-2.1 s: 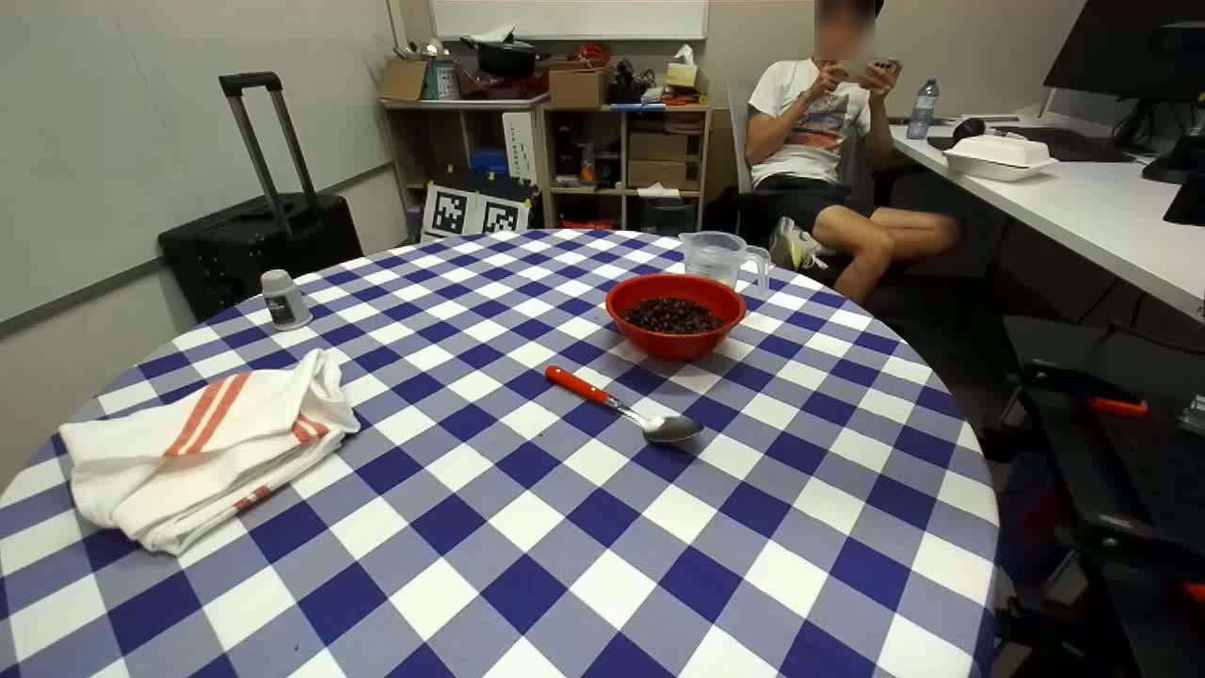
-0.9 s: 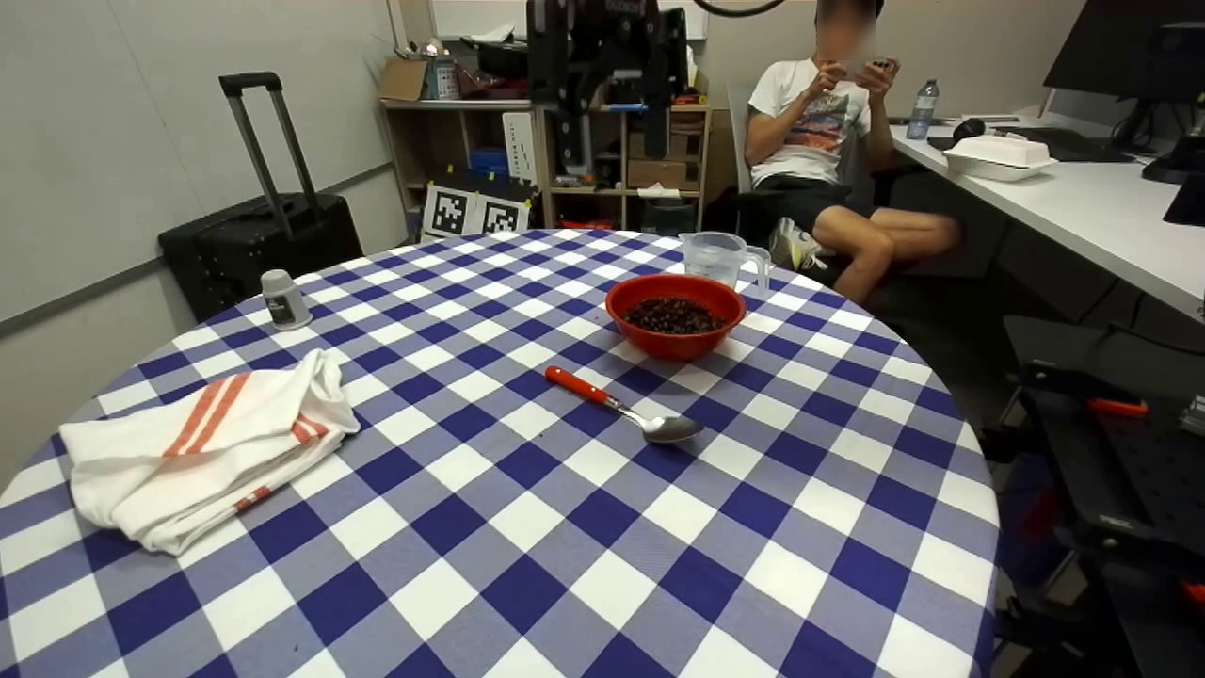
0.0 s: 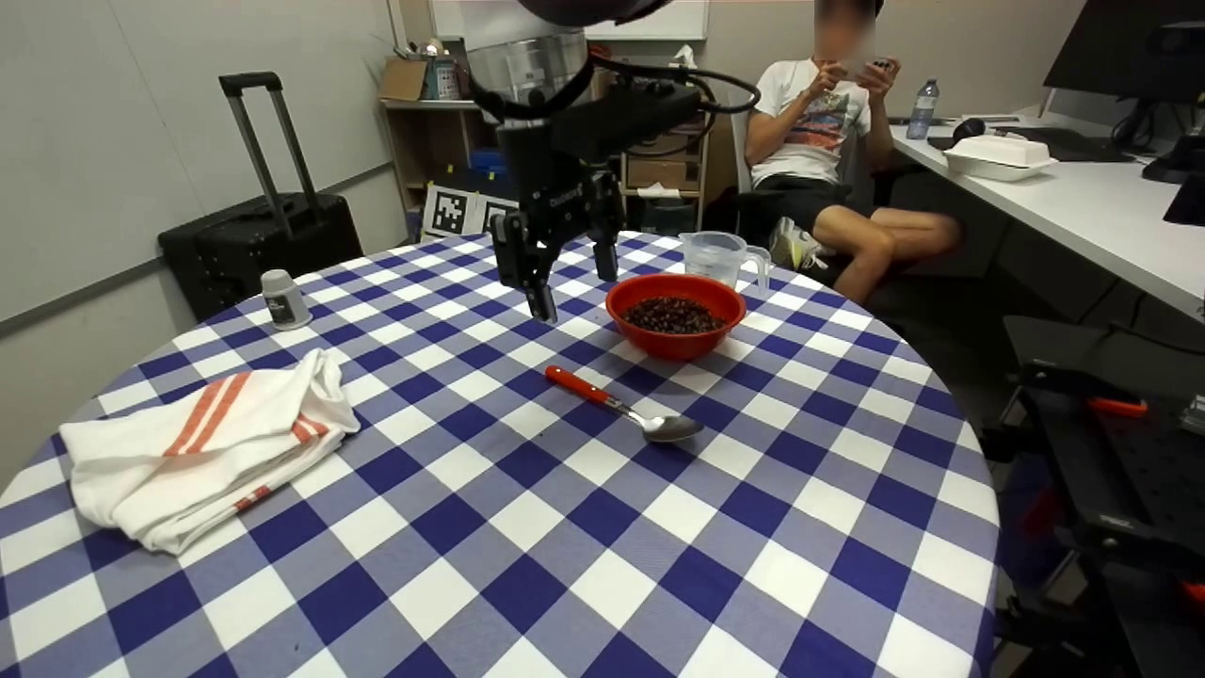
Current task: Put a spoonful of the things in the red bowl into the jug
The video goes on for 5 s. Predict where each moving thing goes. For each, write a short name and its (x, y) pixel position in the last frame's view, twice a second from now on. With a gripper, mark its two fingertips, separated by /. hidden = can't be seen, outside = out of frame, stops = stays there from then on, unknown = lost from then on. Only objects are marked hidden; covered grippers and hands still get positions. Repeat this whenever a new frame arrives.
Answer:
metal spoon with red handle: (627, 409) (627, 409) (627, 409) (627, 408) (627, 404) (623, 383) (595, 320) (603, 288) (611, 256) (623, 234) (650, 255)
gripper: (606, 281)/(550, 321) (598, 315)/(549, 357) (599, 350)/(553, 394) (585, 371)/(554, 401) (565, 379)/(555, 388) (560, 365)/(551, 373) (521, 294)/(511, 300) (498, 190)/(486, 193) (540, 163)/(529, 168) (580, 199)/(570, 206) (608, 213)/(598, 220)

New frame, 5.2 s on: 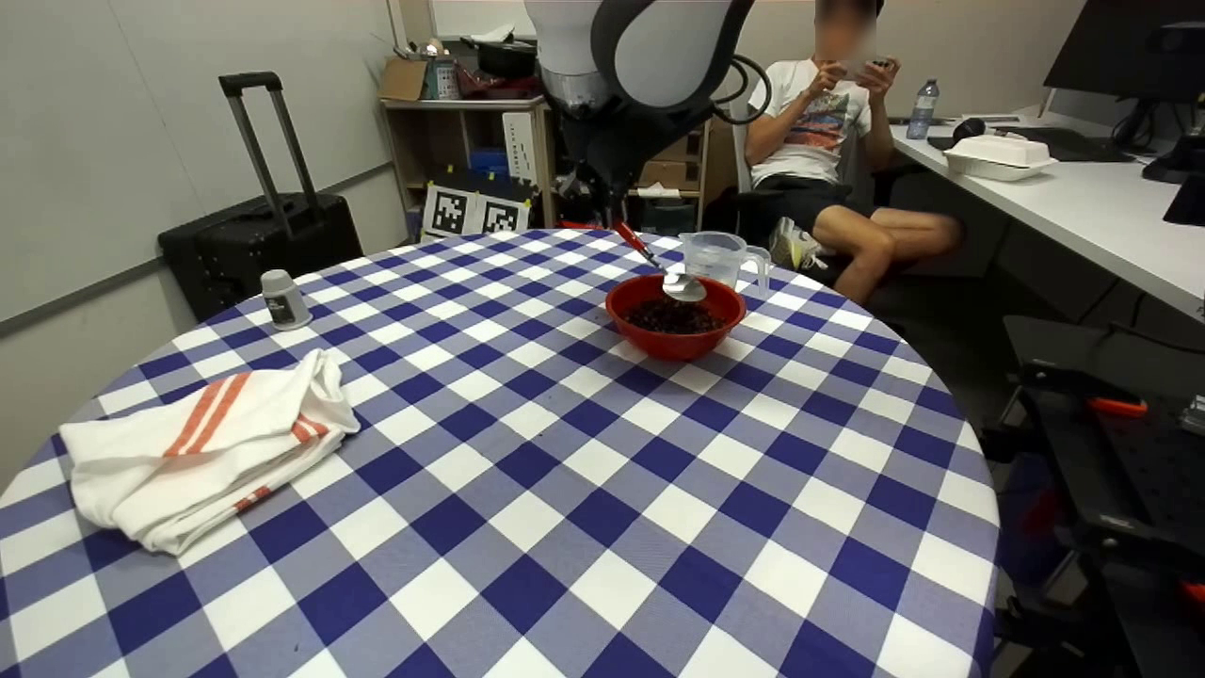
metal spoon with red handle: (661, 264) (654, 276) (647, 289) (642, 299) (641, 302) (638, 307) (630, 311) (629, 305) (617, 296) (619, 271) (631, 238)
gripper: (618, 218)/(607, 226) (632, 237)/(621, 244) (622, 238)/(610, 244) (615, 254)/(602, 260) (619, 260)/(606, 266) (609, 265)/(597, 271) (594, 268)/(582, 274) (602, 261)/(590, 265) (580, 253)/(568, 256) (584, 236)/(572, 239) (595, 206)/(584, 209)

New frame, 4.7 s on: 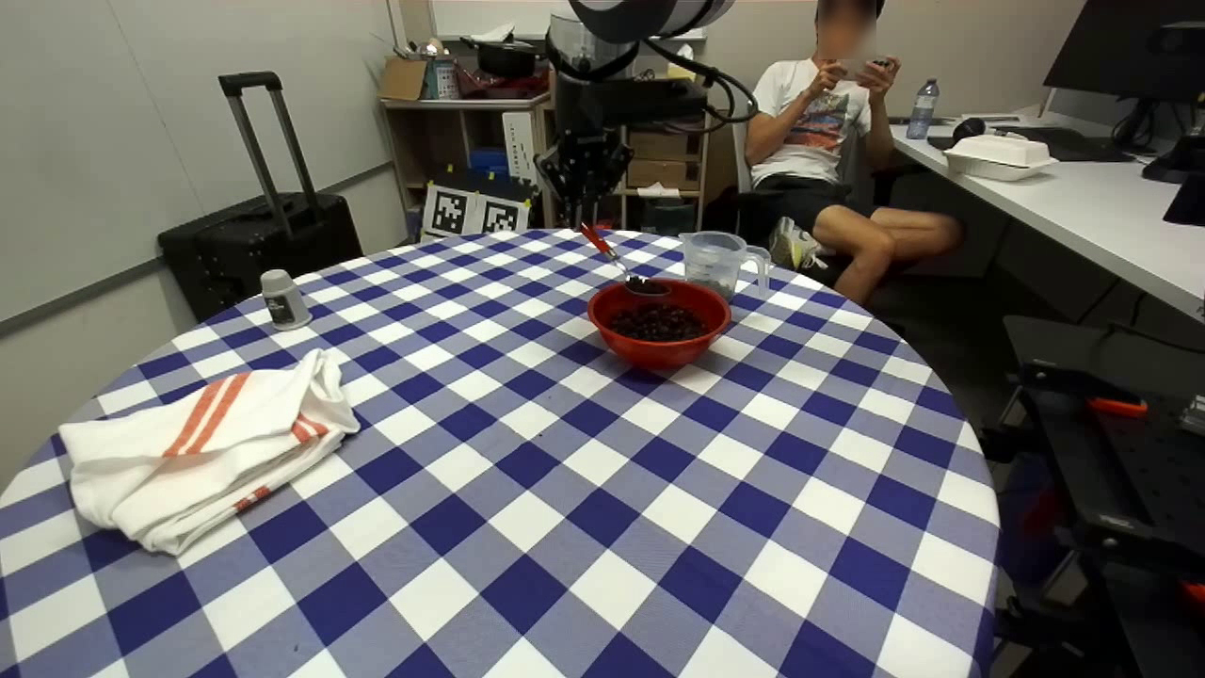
metal spoon with red handle: (621, 262) (636, 226) (655, 203) (680, 198) (697, 205) (702, 204) (704, 193) (706, 181) (705, 170) (704, 157) (706, 150)
gripper: (587, 227)/(576, 230) (600, 196)/(589, 198) (625, 172)/(613, 175) (651, 168)/(640, 170) (673, 173)/(662, 175) (686, 167)/(675, 169) (687, 156)/(675, 159) (693, 141)/(681, 144) (694, 128)/(682, 131) (692, 109)/(680, 113) (693, 95)/(681, 99)

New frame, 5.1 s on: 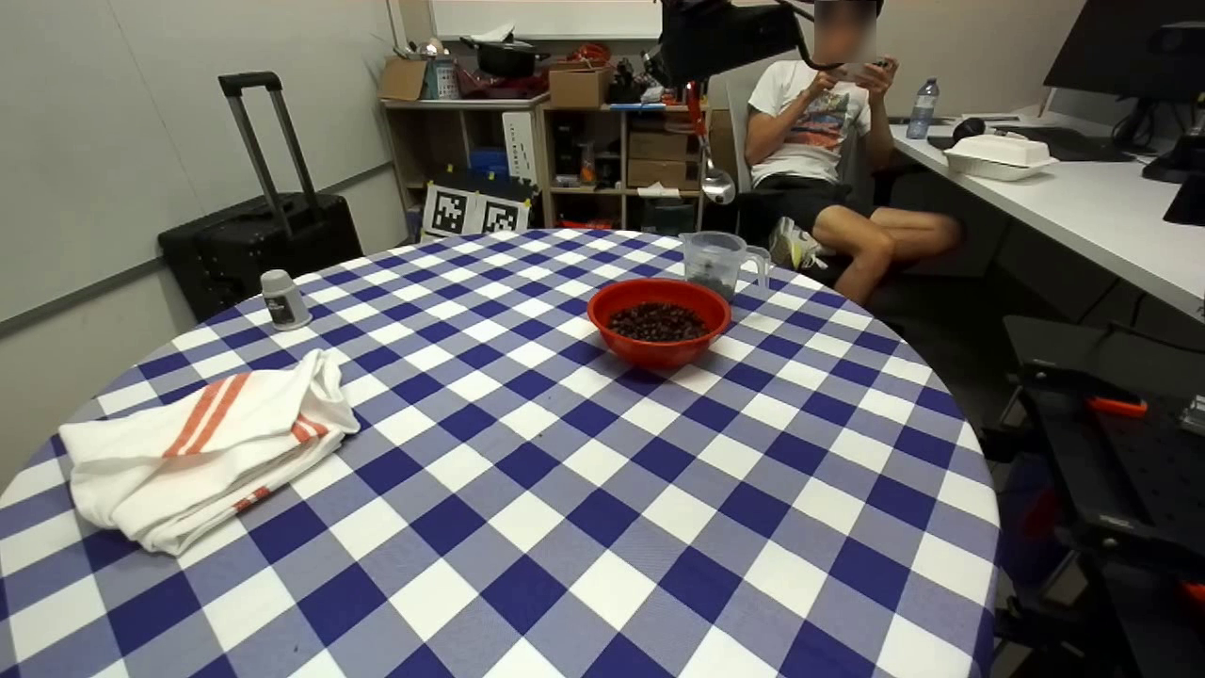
metal spoon with red handle: (706, 149) (711, 145) (700, 162) (675, 186) (635, 244) (630, 339) (620, 395) (616, 418) stops
gripper: (694, 94)/(681, 98) (699, 89)/(686, 94) (686, 107)/(673, 110) (642, 127)/(629, 131) (564, 186)/(550, 191) (554, 297)/(541, 304) (544, 355)/(531, 364) (549, 382)/(537, 391) (552, 383)/(540, 392) (561, 372)/(521, 396) (564, 293)/(499, 321)

